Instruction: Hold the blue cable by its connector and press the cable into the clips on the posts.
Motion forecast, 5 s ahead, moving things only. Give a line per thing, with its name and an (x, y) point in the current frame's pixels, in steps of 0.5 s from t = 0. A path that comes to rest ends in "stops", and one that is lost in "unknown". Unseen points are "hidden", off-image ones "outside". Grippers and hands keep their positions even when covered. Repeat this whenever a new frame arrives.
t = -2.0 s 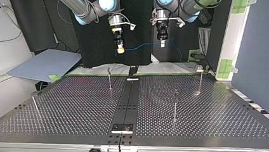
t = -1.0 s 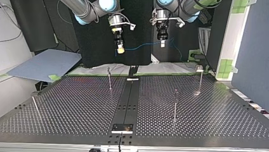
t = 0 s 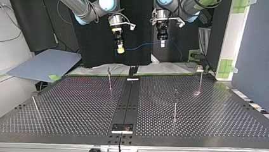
blue cable: (156, 43) (156, 43) (156, 43) (156, 43) (156, 43) (156, 43) (156, 43) (158, 42) (159, 42) (160, 39) (160, 40)
robot's left gripper: (163, 46) (163, 46) (163, 46) (163, 46) (163, 46) (163, 46) (163, 46) (167, 46) (169, 44) (168, 43) (167, 44)
robot's right gripper: (121, 50) (121, 50) (121, 50) (121, 50) (121, 50) (121, 50) (122, 48) (122, 48) (122, 48) (124, 49) (129, 55)

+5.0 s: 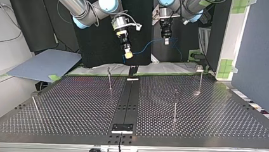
blue cable: (160, 40) (161, 42) (162, 50) (164, 58) (170, 58) (172, 62) (174, 64) (174, 65) (173, 67) (176, 72) (178, 77)
robot's left gripper: (167, 44) (168, 45) (172, 56) (173, 64) (181, 62) (189, 65) (189, 72) (189, 71) (187, 73) (194, 78) (201, 85)
robot's right gripper: (129, 55) (132, 60) (134, 61) (138, 62) (137, 65) (138, 67) (139, 67) (139, 70) (140, 72) (139, 76) (138, 80)

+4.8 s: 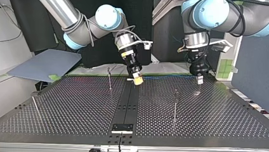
blue cable: (178, 76) (178, 78) (179, 81) (179, 83) (178, 85) (178, 87) (178, 87) (177, 84) (174, 78) (176, 80) (181, 84)
robot's left gripper: (201, 83) (196, 87) (193, 87) (191, 90) (190, 93) (188, 93) (187, 93) (187, 90) (180, 81) (182, 83) (194, 90)
robot's right gripper: (139, 79) (140, 81) (142, 86) (143, 89) (142, 91) (144, 89) (145, 88) (144, 87) (145, 86) (145, 85) (143, 87)

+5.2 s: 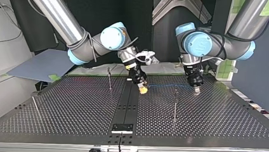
blue cable: (182, 86) (182, 84) (181, 84) (179, 85) (179, 87) (178, 89) (178, 90) (177, 93) (176, 95) stops
robot's left gripper: (197, 91) (196, 91) (193, 89) (191, 89) (190, 95) (190, 99) (189, 101) (191, 104) (191, 108) stops
robot's right gripper: (144, 87) (146, 92) (145, 93) (143, 97) (146, 97) (144, 99) (145, 102) (142, 103) (137, 105) (136, 106) (135, 106)

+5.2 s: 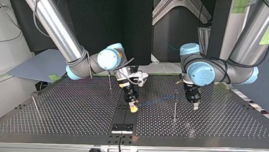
blue cable: (176, 95) (175, 96) (175, 96) (175, 95) (174, 95) (174, 96) (173, 97) (172, 97) (171, 98) stops
robot's left gripper: (194, 105) (186, 98) (187, 92) (188, 90) (186, 87) (180, 86) (179, 85) (179, 85) (169, 80) (162, 84) (158, 91)
robot's right gripper: (135, 106) (137, 106) (137, 106) (137, 107) (136, 107) (134, 107) (134, 108) (130, 107) (123, 107) (120, 106) (120, 106)

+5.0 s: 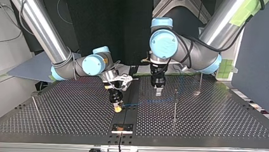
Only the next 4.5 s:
blue cable: (171, 99) (171, 99) (171, 98) (171, 98) (170, 98) (170, 97) (170, 96) (169, 95) (167, 92) (165, 90)
robot's left gripper: (158, 91) (156, 96) (155, 101) (159, 106) (159, 107) (159, 107) (154, 109) (142, 101) (132, 90) (120, 82)
robot's right gripper: (120, 106) (120, 106) (119, 106) (119, 106) (119, 106) (119, 106) (115, 101) (109, 95) (105, 89) (101, 82)

